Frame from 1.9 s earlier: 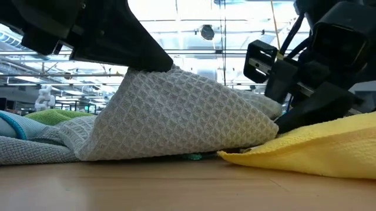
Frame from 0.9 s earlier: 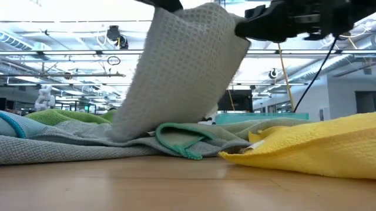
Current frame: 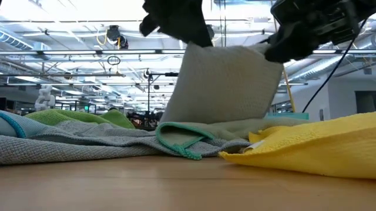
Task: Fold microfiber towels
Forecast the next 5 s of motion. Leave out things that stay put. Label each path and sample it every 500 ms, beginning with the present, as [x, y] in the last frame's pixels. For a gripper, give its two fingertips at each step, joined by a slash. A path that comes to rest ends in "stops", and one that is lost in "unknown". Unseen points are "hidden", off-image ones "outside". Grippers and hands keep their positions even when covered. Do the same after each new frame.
light grey waffle-weave towel: [222, 90] [220, 97] [218, 104] [215, 109] [212, 114] [208, 118] [206, 121] stops
robot's left gripper: [208, 53]/[210, 52] [204, 59]/[205, 59] [185, 77]/[187, 77] [173, 100]/[174, 100] [169, 104]/[171, 104] [156, 122]/[162, 124] [155, 107]/[164, 108] [190, 98]/[200, 97] [184, 126]/[194, 126] [194, 81]/[203, 80] [191, 106]/[212, 110]
robot's right gripper: [262, 58]/[262, 58] [263, 74]/[262, 75] [252, 86]/[252, 86] [234, 102]/[233, 102] [230, 114]/[230, 114] [228, 114]/[227, 113] [246, 97]/[240, 99] [236, 84]/[232, 87] [233, 130]/[233, 130] [253, 85]/[250, 87] [268, 91]/[264, 92]

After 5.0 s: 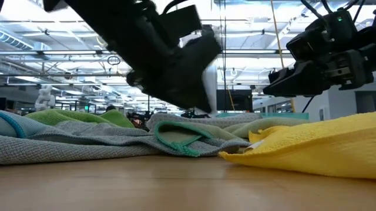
robot's left gripper: [191, 106]/[212, 110] [193, 111]/[217, 117] [193, 115]/[211, 126] [206, 102]/[226, 108] [184, 91]/[203, 93] [165, 105]/[180, 109] [172, 110]/[182, 121] [174, 107]/[180, 120] [170, 113]/[178, 125] [170, 127]/[171, 129] [178, 114]/[178, 115]
robot's right gripper: [268, 91]/[264, 92] [268, 89]/[263, 90] [268, 90]/[264, 91] [271, 96]/[266, 97] [271, 101]/[266, 102] [271, 100]/[267, 100] [273, 102]/[268, 103] [273, 103]/[269, 104] [276, 104]/[271, 105] [272, 95]/[267, 96] [243, 91]/[237, 92]

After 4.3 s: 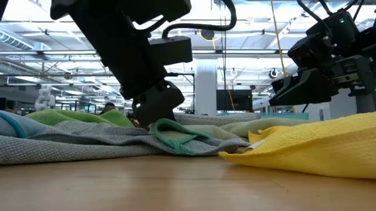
light grey waffle-weave towel: [206, 123] [208, 121] [211, 119] [212, 116] [212, 113] [213, 110] [214, 104] [215, 98] [216, 92] [213, 91] [206, 85]
pale green towel with teal trim: [224, 133] [224, 133] [224, 132] [225, 131] [227, 129] [228, 127] [231, 124] [233, 120] [236, 117] [230, 120] [226, 124]
robot's left gripper: [169, 119]/[174, 127] [175, 121]/[176, 122] [178, 113]/[179, 114] [187, 109]/[188, 109] [188, 109]/[189, 109] [185, 101]/[194, 102] [170, 57]/[179, 57] [198, 54]/[217, 57] [202, 80]/[209, 83] [200, 85]/[200, 85] [186, 63]/[187, 64]
robot's right gripper: [275, 102]/[270, 103] [258, 92]/[254, 92] [224, 107]/[219, 105] [214, 133]/[210, 123] [208, 127]/[207, 126] [209, 107]/[208, 107] [218, 87]/[218, 87] [220, 86]/[220, 85] [220, 86]/[220, 85] [242, 112]/[236, 109] [265, 88]/[256, 86]

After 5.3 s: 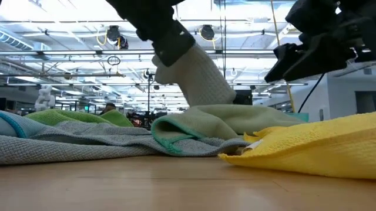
light grey waffle-weave towel: [198, 76] [206, 62] [229, 38] [264, 17] [275, 22] [268, 26] [262, 30] [228, 53] [203, 73] [203, 80] [200, 83]
robot's left gripper: [183, 50]/[183, 51] [182, 28]/[183, 29] [217, 2]/[218, 3] outside outside outside outside [213, 19]/[214, 20] [191, 56]/[191, 56] [191, 62]/[192, 62] [184, 68]/[185, 68]
robot's right gripper: [280, 78]/[266, 80] [263, 65]/[253, 71] [265, 52]/[253, 62] [274, 12]/[248, 41] [276, 7]/[241, 43] outside/[247, 38] [260, 21]/[253, 27] [255, 64]/[247, 79] [229, 40]/[231, 55] [198, 68]/[205, 74] [206, 86]/[206, 86]

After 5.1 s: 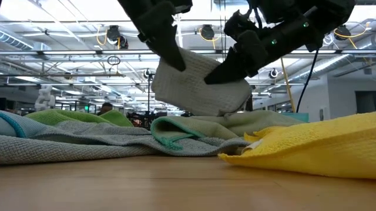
light grey waffle-weave towel: [200, 84] [198, 86] [197, 91] [196, 96] [203, 103] [209, 96] [207, 93] [205, 91] [201, 93] [217, 97] [217, 99]
robot's left gripper: [181, 70]/[182, 70] [177, 75]/[177, 74] [178, 77]/[178, 78] [174, 87]/[174, 87] [180, 101]/[181, 101] [196, 89]/[195, 90] [202, 84]/[201, 85] [202, 84]/[202, 85] [205, 84]/[204, 85] [204, 86]/[203, 87] [203, 89]/[202, 90]
robot's right gripper: [206, 85]/[206, 86] [208, 88]/[207, 87] [213, 93]/[212, 92] [207, 86]/[207, 85] [215, 93]/[213, 93] [216, 91]/[215, 91] [216, 99]/[212, 96] [219, 92]/[216, 87] [207, 74]/[208, 72] [238, 81]/[241, 84] [252, 69]/[247, 77]

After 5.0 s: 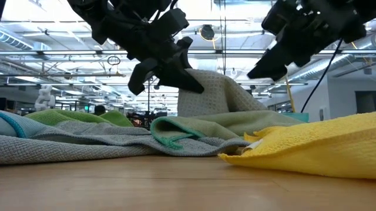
light grey waffle-weave towel: [217, 99] [218, 99] [218, 100] [221, 96] [234, 85] [237, 73] [235, 75] [234, 97] [233, 107] [229, 107] [227, 93]
robot's left gripper: [203, 89]/[202, 90] [205, 87]/[204, 88] [204, 87]/[203, 88] [204, 82]/[203, 84] [184, 75]/[189, 84] [178, 82]/[184, 87] [180, 58]/[187, 59] [181, 63]/[188, 64] [181, 60]/[188, 61] [185, 58]/[192, 58] [184, 57]/[191, 56]
robot's right gripper: [252, 69]/[247, 77] [220, 65]/[221, 69] [216, 90]/[215, 89] [214, 93]/[213, 93] [238, 82]/[238, 82] [239, 49]/[239, 49] [231, 50]/[231, 51] [232, 87]/[232, 88] [230, 99]/[231, 99] [231, 100]/[232, 101] [225, 81]/[226, 82]

